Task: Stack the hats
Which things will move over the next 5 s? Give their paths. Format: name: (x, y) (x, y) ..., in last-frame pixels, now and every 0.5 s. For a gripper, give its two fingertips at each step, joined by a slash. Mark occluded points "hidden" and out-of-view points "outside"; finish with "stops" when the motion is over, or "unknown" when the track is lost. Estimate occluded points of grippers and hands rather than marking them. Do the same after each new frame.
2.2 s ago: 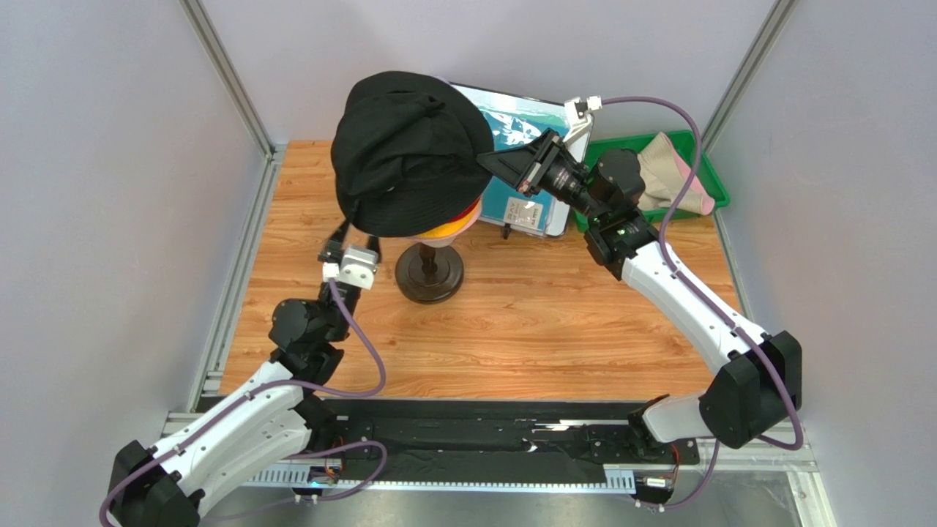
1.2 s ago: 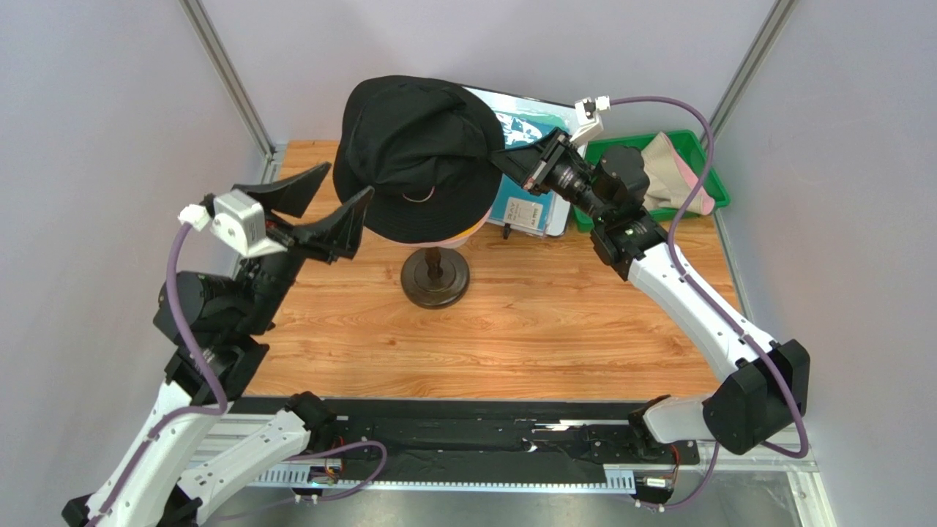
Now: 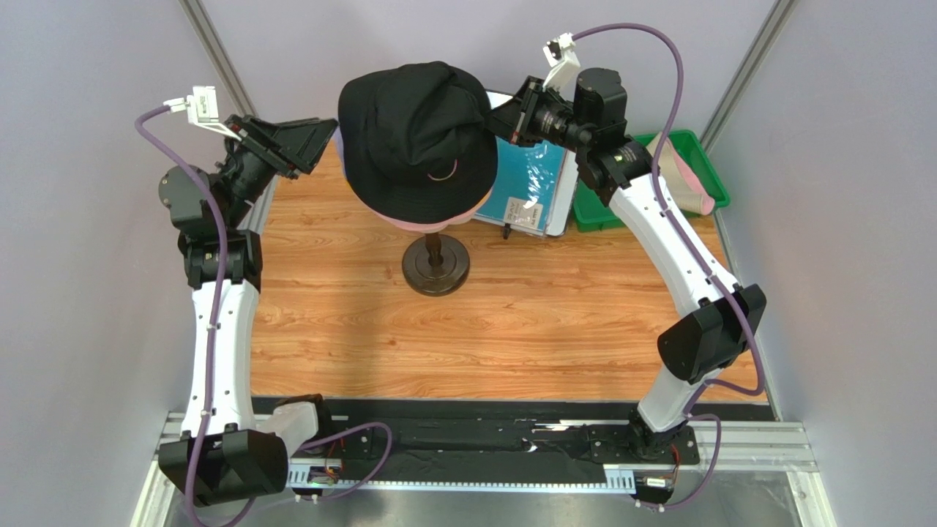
black smiley bucket hat: (419, 143) (419, 143) (419, 143) (420, 142) (417, 143) (412, 142) (405, 144) (401, 143) (399, 142) (405, 144) (414, 145)
robot's left gripper: (317, 119)/(333, 118) (325, 106)/(337, 103) (344, 104)/(354, 101) (351, 97)/(351, 97) (346, 102)/(346, 102) (348, 110)/(348, 110) (347, 117)/(347, 117) (344, 125)/(344, 125) (349, 128)/(349, 128) (341, 136)/(352, 134) (291, 190)/(328, 173)
robot's right gripper: (478, 122)/(478, 122) (478, 122)/(478, 122) (478, 122)/(478, 122) (481, 125)/(481, 125) (482, 132)/(482, 132) (479, 133)/(479, 133) (472, 134)/(472, 134) (467, 138)/(471, 140) (471, 144)/(471, 144) (473, 146)/(475, 147) (518, 146)/(543, 151)

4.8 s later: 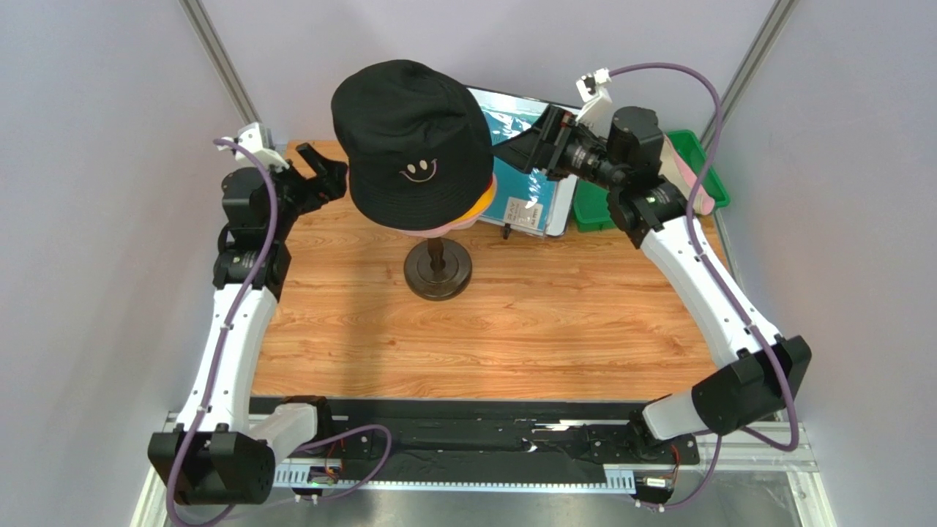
beige bucket hat with pink lining: (672, 176) (663, 179) (657, 180) (656, 176) (654, 175) (651, 170) (653, 160) (650, 169) (607, 229) (549, 288) (523, 302)
robot's left gripper: (305, 178)/(342, 164) (277, 182)/(323, 174) (295, 218)/(338, 215) (302, 226)/(343, 222) (303, 226)/(345, 222) (304, 226)/(345, 222) (306, 225)/(345, 222) (319, 201)/(363, 211) (426, 250)/(466, 283) (492, 297)/(529, 335) (491, 287)/(515, 313)
robot's right gripper: (494, 148)/(517, 154) (585, 128)/(629, 141) (654, 174)/(688, 198) (677, 184)/(704, 208) (680, 186)/(706, 208) (670, 193)/(677, 199) (671, 173)/(671, 173) (689, 93)/(689, 93) (603, 186)/(603, 186) (537, 233)/(537, 233) (513, 251)/(513, 251)

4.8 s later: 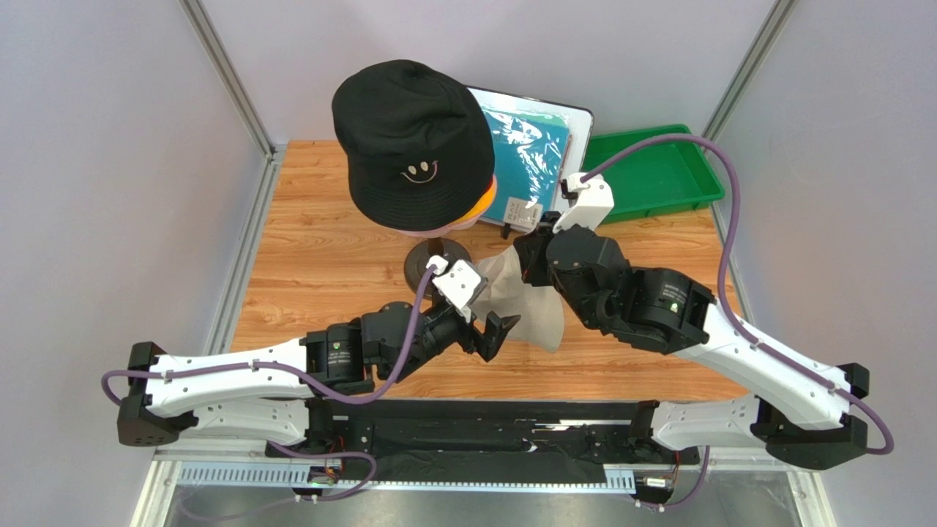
beige bucket hat with pink lining: (524, 299) (520, 309) (497, 318) (481, 348) (480, 357) (528, 309) (556, 303) (552, 293) (567, 220) (566, 44) (462, 27)
robot's left gripper: (486, 281)/(521, 316) (498, 294)/(513, 312) (483, 307)/(483, 307) (456, 352)/(456, 352) (440, 322)/(440, 364) (462, 269)/(488, 310) (484, 269)/(516, 303) (513, 265)/(529, 279) (546, 186)/(546, 186) outside (388, 14)/(388, 14)
robot's right gripper: (519, 243)/(519, 243) (502, 260)/(502, 260) (501, 281)/(532, 259) (510, 342)/(527, 293) (502, 322)/(502, 322) (578, 269)/(578, 269) (582, 264)/(582, 264) (578, 263)/(578, 263) (621, 191)/(621, 191) (581, 47)/(581, 47) (486, 55)/(486, 55)

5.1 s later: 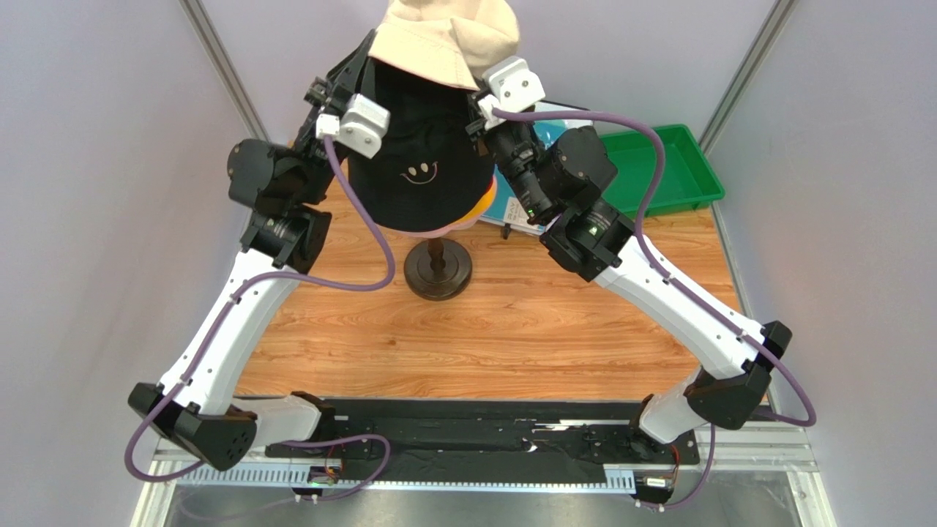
beige bucket hat with pink lining: (444, 37) (422, 55) (429, 52) (413, 52) (400, 79) (405, 100) (415, 115) stops
robot's left gripper: (370, 30)/(370, 30) (316, 62)/(337, 69) (228, 118)/(293, 128) (343, 145)/(383, 160) (353, 145)/(390, 159) (336, 188)/(374, 206) (351, 181)/(382, 202) (328, 156)/(355, 162) (347, 158)/(363, 159) (363, 162)/(373, 160) (364, 154)/(371, 151)
robot's right gripper: (467, 76)/(467, 76) (449, 103)/(449, 103) (446, 91)/(446, 91) (415, 79)/(415, 79) (387, 121)/(387, 121) (417, 141)/(417, 141) (429, 166)/(429, 166) (433, 177)/(433, 177) stops

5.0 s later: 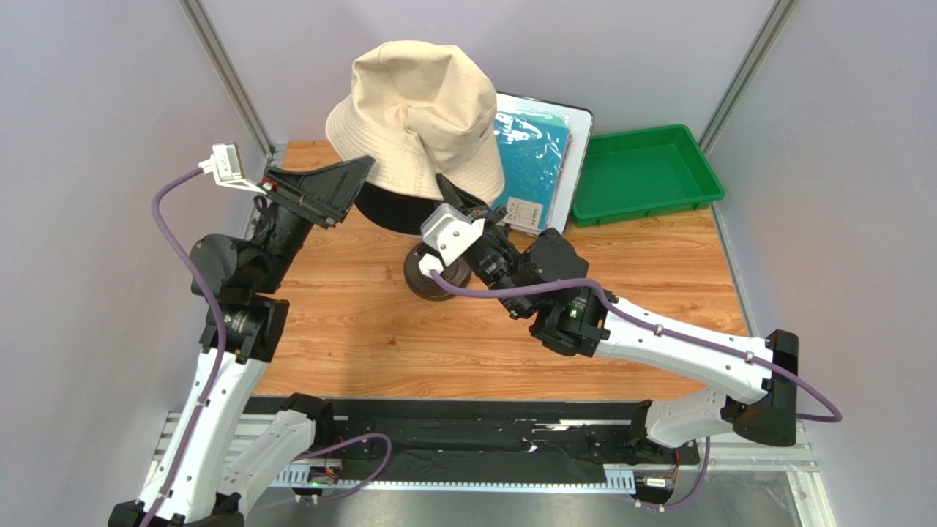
beige bucket hat with pink lining: (416, 122) (414, 127) (407, 140) (408, 136) (406, 125) (406, 122) (404, 123) (404, 123) (401, 124) (402, 124) (409, 125)
robot's left gripper: (363, 156)/(371, 153) (347, 150)/(347, 149) (336, 167)/(336, 167) (342, 154)/(342, 154) (336, 123)/(336, 123) (339, 115)/(339, 115) (341, 119)/(341, 119) stops
robot's right gripper: (432, 180)/(432, 180) (429, 188)/(429, 188) (422, 230)/(450, 193) (514, 121)/(552, 95) (486, 123)/(506, 115) (476, 95)/(489, 87) (460, 97)/(470, 93) (457, 99)/(464, 95) (450, 99)/(458, 98) (451, 99)/(451, 99) (467, 104)/(467, 104)

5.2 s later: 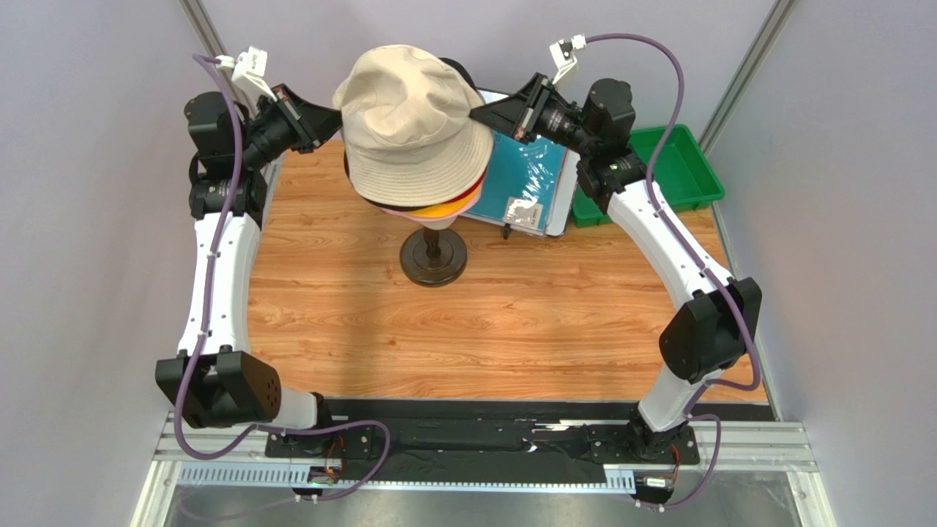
black smiley bucket hat: (416, 132) (417, 133) (417, 133) (421, 129) (434, 125) (441, 124) (443, 127) stops
beige bucket hat with pink lining: (413, 126) (417, 134) (417, 136) (414, 125) (422, 120) (426, 121) (424, 124) (433, 128) (439, 126) stops
stand with colourful stacked hats: (429, 190) (429, 190) (430, 190) (433, 186) (443, 185) (448, 186) stops
robot's left gripper: (348, 115)/(348, 115) (350, 127)/(350, 127) (349, 122)/(349, 122) (360, 103)/(360, 103) (389, 98)/(389, 98) (389, 99)/(389, 99) (390, 100)/(390, 100) (392, 103)/(392, 103) (397, 102)/(397, 102) (399, 98)/(399, 98) (364, 111)/(393, 110)
robot's right gripper: (474, 114)/(474, 114) (478, 124)/(478, 124) (480, 130)/(482, 130) (506, 134)/(517, 137) (497, 84)/(505, 83) (482, 81)/(488, 82) (477, 83)/(479, 84) (487, 94)/(487, 94) (501, 99)/(501, 99) stops

